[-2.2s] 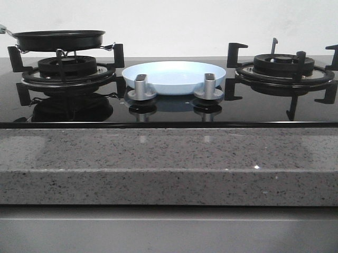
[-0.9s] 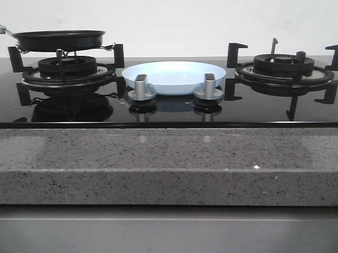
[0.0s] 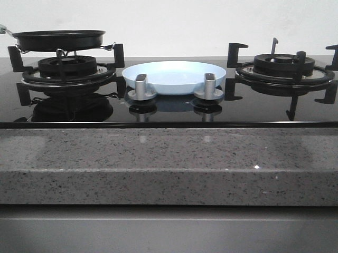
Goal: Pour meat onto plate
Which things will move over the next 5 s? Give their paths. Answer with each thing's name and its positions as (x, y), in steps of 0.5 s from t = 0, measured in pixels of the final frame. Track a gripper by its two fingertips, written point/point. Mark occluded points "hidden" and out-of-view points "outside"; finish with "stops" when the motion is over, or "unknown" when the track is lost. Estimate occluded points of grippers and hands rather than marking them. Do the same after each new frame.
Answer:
light blue plate: (174, 77) (174, 77) (174, 77) (174, 77) (174, 77) (174, 77) (174, 77) (174, 77) (174, 77) (178, 70) (179, 21)
robot's right gripper: outside outside outside outside (214, 27)/(247, 28) (203, 55)/(219, 55) (201, 64)/(216, 64) (202, 65)/(217, 65) (206, 70)/(216, 70) (213, 60)/(215, 60) outside

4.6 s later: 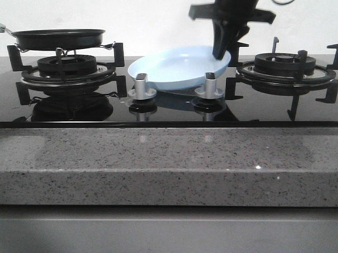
light blue plate: (179, 68) (178, 9) (179, 46) (178, 60) stops
black frying pan: (59, 40) (59, 40) (59, 40) (59, 40) (59, 40) (59, 40) (59, 40) (58, 39) (58, 26) (76, 7) (114, 4)
robot's right gripper: (215, 48)/(216, 48) outside (226, 37)/(228, 38) (227, 41)/(229, 41) stops

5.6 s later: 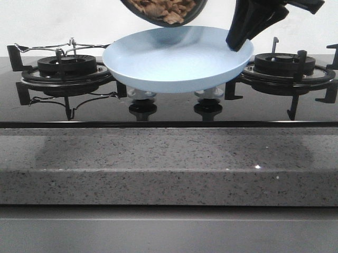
black frying pan: (161, 0) (154, 0) (160, 0) hidden (62, 39) stops
brown meat slices: (164, 7) (171, 54) (171, 65) stops

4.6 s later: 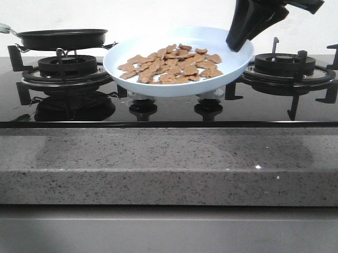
light blue plate: (178, 62) (177, 59) (170, 25) (180, 73) (179, 77) stops
brown meat slices: (171, 65) (170, 63) (163, 27) (175, 74) stops
robot's right gripper: (227, 40)/(229, 41) (226, 38)/(228, 38) (216, 13)/(218, 14) (218, 63)/(219, 63) (214, 57)/(228, 61) (226, 22)/(226, 22) outside outside outside outside outside

